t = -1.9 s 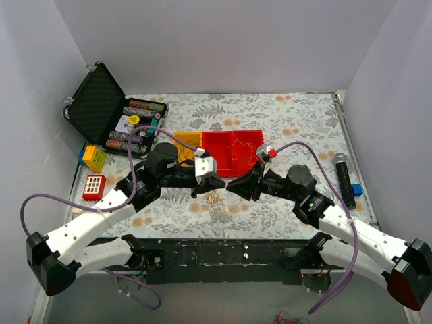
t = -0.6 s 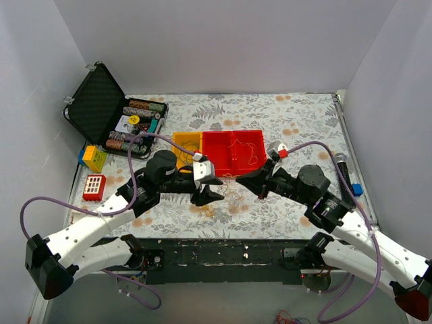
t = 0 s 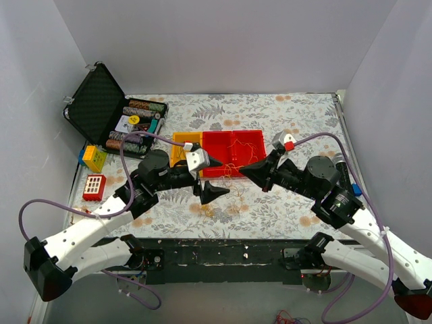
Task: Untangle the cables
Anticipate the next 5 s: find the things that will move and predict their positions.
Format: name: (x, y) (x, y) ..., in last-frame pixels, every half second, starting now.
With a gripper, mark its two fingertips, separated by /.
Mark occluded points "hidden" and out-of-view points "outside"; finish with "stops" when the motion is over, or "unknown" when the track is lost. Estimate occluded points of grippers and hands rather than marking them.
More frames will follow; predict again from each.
thin yellow cable: (231, 186) (231, 181) (234, 166) (246, 138) (257, 109) (275, 101) (262, 123) (255, 122) (259, 120) (249, 142) (248, 154)
thin white cable: (228, 199) (226, 202) (224, 206) (223, 210) (221, 215) (220, 217) (219, 214) (219, 212) (219, 212) (219, 208) (222, 203)
thin white cable: (224, 211) (223, 212) (223, 215) (222, 219) (221, 224) stops
robot's left gripper: (223, 164)/(230, 190) (237, 173)/(240, 181) (237, 193)/(238, 197) (231, 209)/(231, 213) (226, 214)/(226, 218) (223, 218)/(222, 222) (227, 209)/(227, 213) (229, 207)/(229, 211) (228, 205)/(228, 210) (228, 201)/(228, 206) (227, 196)/(227, 201)
robot's right gripper: (239, 169)/(239, 169) (235, 165)/(235, 165) (242, 141)/(242, 141) (253, 114)/(253, 114) (275, 90)/(275, 90) (298, 61)/(298, 61) (259, 97)/(259, 97) (265, 92)/(265, 92) (270, 88)/(270, 88) (256, 109)/(256, 109) (250, 131)/(250, 131)

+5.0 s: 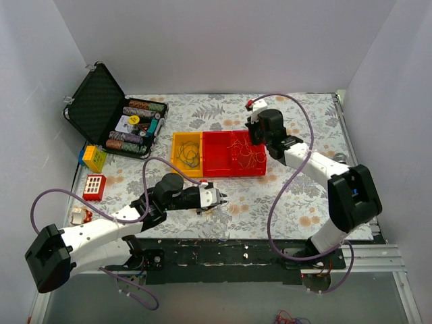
thin white cable: (222, 203) (222, 202) (223, 200) (224, 198) (226, 197) (223, 182) (215, 152) (213, 143) (217, 160) stops
robot's left gripper: (227, 196)/(227, 201) (227, 191)/(227, 197) (224, 188)/(225, 193) (218, 185)/(219, 188) (209, 189)/(212, 198) (196, 189)/(201, 201) (194, 199)/(197, 211) (195, 198)/(198, 210) (196, 198)/(199, 210) (198, 199)/(201, 211) (202, 205)/(202, 206)
robot's right gripper: (250, 132)/(250, 132) (249, 143)/(253, 142) (248, 132)/(260, 129) (252, 142)/(266, 138) (231, 195)/(243, 186) (228, 198)/(237, 192) (222, 173)/(222, 173) (216, 139)/(216, 139) (211, 147)/(222, 142) (222, 161)/(231, 156) (236, 170)/(239, 168)

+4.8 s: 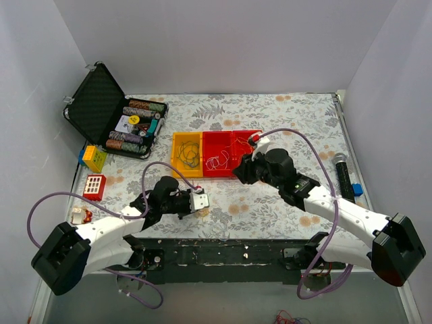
thin yellow cable: (201, 212) (200, 211) (199, 211) (199, 211) (200, 212) (205, 202) (219, 176) (227, 168) (229, 165) (229, 161) (232, 158)
robot's left gripper: (201, 206)/(201, 207) (212, 184)/(212, 185) (199, 201)/(199, 220) (202, 203)/(203, 218) (204, 209)/(204, 213) (209, 201)/(209, 203) (225, 172)/(225, 174) (232, 165)/(232, 167) (234, 160)/(234, 161) (236, 156)/(237, 157) (239, 159)/(240, 160)
robot's right gripper: (232, 170)/(237, 168) (230, 178)/(237, 172) (228, 181)/(236, 174) (231, 182)/(239, 176) (234, 181)/(241, 176) (236, 180)/(241, 176) (233, 180)/(243, 170) (229, 169)/(239, 159) (229, 169)/(238, 158) (228, 160)/(234, 151) (235, 162)/(237, 160)

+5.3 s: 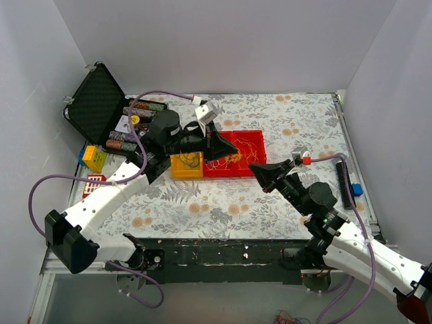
thin yellow cable: (234, 157) (237, 147) (243, 148) (247, 148) (249, 146) (254, 133) (258, 132) (251, 147) (251, 152) (252, 153) (251, 156)
robot's left gripper: (238, 149)/(238, 151) (240, 140)/(240, 141) (245, 142)/(246, 143) (245, 142)/(245, 143) (245, 133)/(246, 134) (251, 112)/(252, 113) (257, 114)/(257, 116) (250, 133)/(251, 134) (250, 140)/(251, 141) (252, 147)/(253, 149) (244, 135)/(254, 150)
robot's right gripper: (249, 164)/(249, 164) (245, 165)/(254, 159) (234, 151)/(245, 145) (249, 146)/(249, 146) (258, 156)/(258, 156) (262, 164)/(262, 164) (262, 165)/(271, 165) (273, 159)/(283, 159) (275, 159)/(285, 159) (275, 159)/(285, 159) (270, 158)/(280, 158)

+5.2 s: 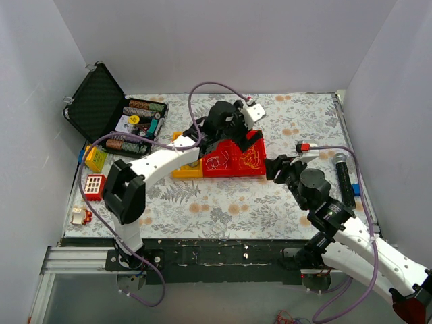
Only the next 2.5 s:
thin white cable: (221, 227) (221, 227) (222, 228) (224, 212) (221, 178) (215, 155)
robot's left gripper: (244, 121)/(257, 141) (209, 126)/(225, 145) (190, 146)/(207, 159) (185, 146)/(203, 158) (178, 141)/(197, 152) (171, 136)/(192, 146)
robot's right gripper: (265, 159)/(277, 158) (234, 205)/(246, 195) (219, 234)/(226, 222) (225, 215)/(225, 215) (229, 151)/(229, 151) (223, 152)/(224, 150)

